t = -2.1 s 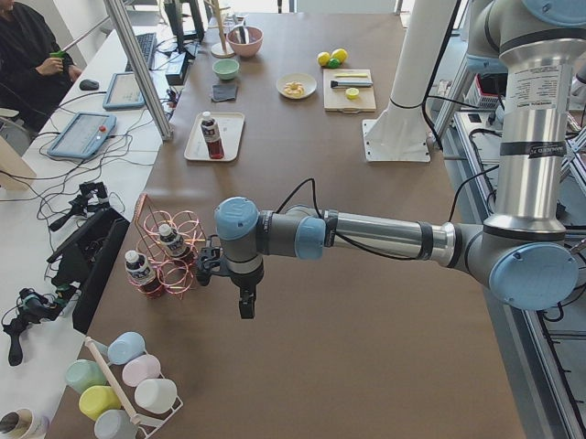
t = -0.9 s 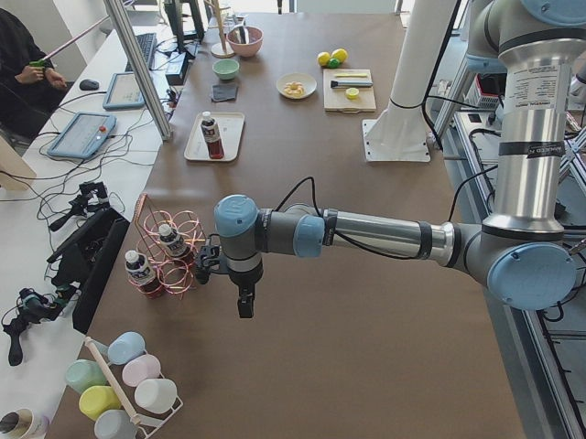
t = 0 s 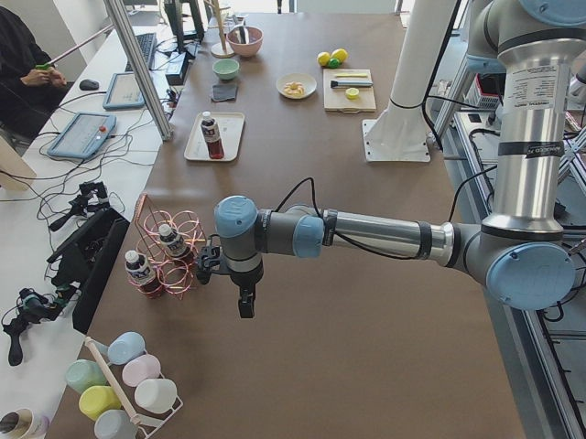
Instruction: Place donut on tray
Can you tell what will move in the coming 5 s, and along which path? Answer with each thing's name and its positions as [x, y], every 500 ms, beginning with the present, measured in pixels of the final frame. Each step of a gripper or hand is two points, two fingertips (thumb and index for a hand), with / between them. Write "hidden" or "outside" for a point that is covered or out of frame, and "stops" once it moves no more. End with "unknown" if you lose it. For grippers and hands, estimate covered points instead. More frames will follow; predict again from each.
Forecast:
right gripper (background): outside outside outside outside outside outside outside [284, 49]/[284, 46] [290, 61]/[290, 58] [296, 72]/[296, 69] [298, 76]/[298, 74]
human hand on the right: [54, 76]/[57, 85] [54, 75]/[55, 85] [53, 75]/[54, 85] [53, 75]/[54, 85] [52, 74]/[53, 84] [51, 72]/[51, 81] [49, 71]/[48, 78] [46, 70]/[46, 78] [41, 71]/[44, 81] [36, 72]/[41, 84] [34, 72]/[41, 85]

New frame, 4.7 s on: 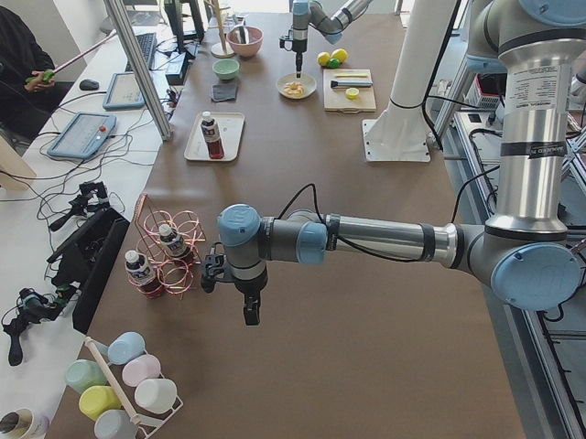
cream round plate: [297, 86] [297, 85] [293, 85] [269, 87] [245, 89] [225, 100] [214, 116] [216, 122] [218, 127] stops
golden donut: [293, 89] [293, 88] [289, 88] [265, 90] [240, 92] [220, 103] [208, 119] [211, 125] [213, 131] stops
right gripper (background): [299, 78]/[299, 75] [297, 75]/[298, 73] [293, 73]/[294, 71] [273, 76]/[274, 74] [252, 80]/[254, 78] [236, 91]/[238, 89] [227, 107]/[230, 105] [225, 110]/[233, 107] [224, 112]/[236, 108] [225, 107]/[237, 104] [229, 96]/[240, 94]

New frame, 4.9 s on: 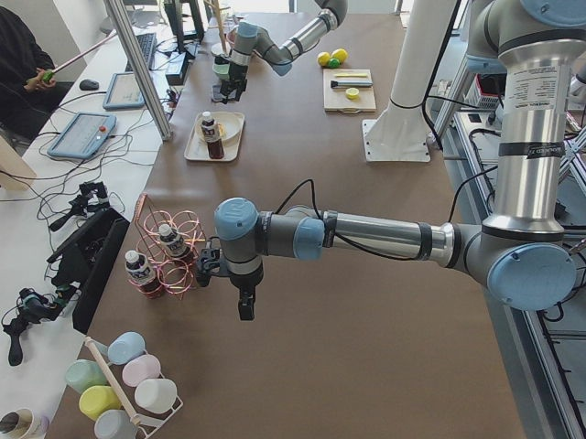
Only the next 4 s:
left gripper (foreground): [246, 320]/[246, 315] [247, 320]/[247, 315] [249, 322]/[249, 316] [252, 324]/[252, 319] [255, 326]/[255, 321] stops
right gripper (background): [225, 103]/[237, 101] [239, 75]/[249, 74] [249, 58]/[257, 58] [259, 46]/[263, 46] [266, 37]/[267, 37] outside outside outside outside

